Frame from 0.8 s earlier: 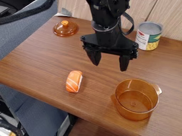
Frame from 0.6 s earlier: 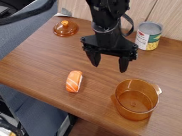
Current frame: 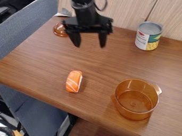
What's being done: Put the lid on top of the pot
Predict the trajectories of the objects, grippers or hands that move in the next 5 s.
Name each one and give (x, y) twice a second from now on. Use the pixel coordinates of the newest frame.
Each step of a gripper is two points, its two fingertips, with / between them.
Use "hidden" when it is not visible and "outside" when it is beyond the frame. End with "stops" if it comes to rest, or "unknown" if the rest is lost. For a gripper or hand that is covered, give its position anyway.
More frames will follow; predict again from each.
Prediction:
amber transparent lid: (66, 28) (66, 28) (66, 28) (66, 28) (66, 28) (66, 28) (65, 28) (65, 25) (70, 18) (88, 24) (114, 55)
black robot gripper: (78, 47)/(102, 48) (70, 34)/(92, 32) (66, 30)/(86, 28) (61, 26)/(80, 23) (59, 26)/(76, 22) (58, 26)/(72, 24) (60, 27)/(70, 25) (61, 23)/(70, 22) (65, 15)/(75, 14) (81, 22)/(93, 20) (106, 53)/(121, 53)

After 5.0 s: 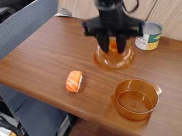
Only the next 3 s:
amber transparent lid: (114, 55) (130, 87) (132, 96) (135, 94) (138, 91) (138, 98) (137, 99)
amber transparent pot: (136, 99) (136, 99) (136, 99) (137, 99) (137, 99) (137, 103) (137, 104)
black robot gripper: (106, 53)/(121, 53) (121, 84)/(136, 88) (123, 93)/(139, 99) (127, 90)/(141, 96) (130, 87)/(144, 93) (130, 93)/(144, 98) (124, 91)/(151, 101)

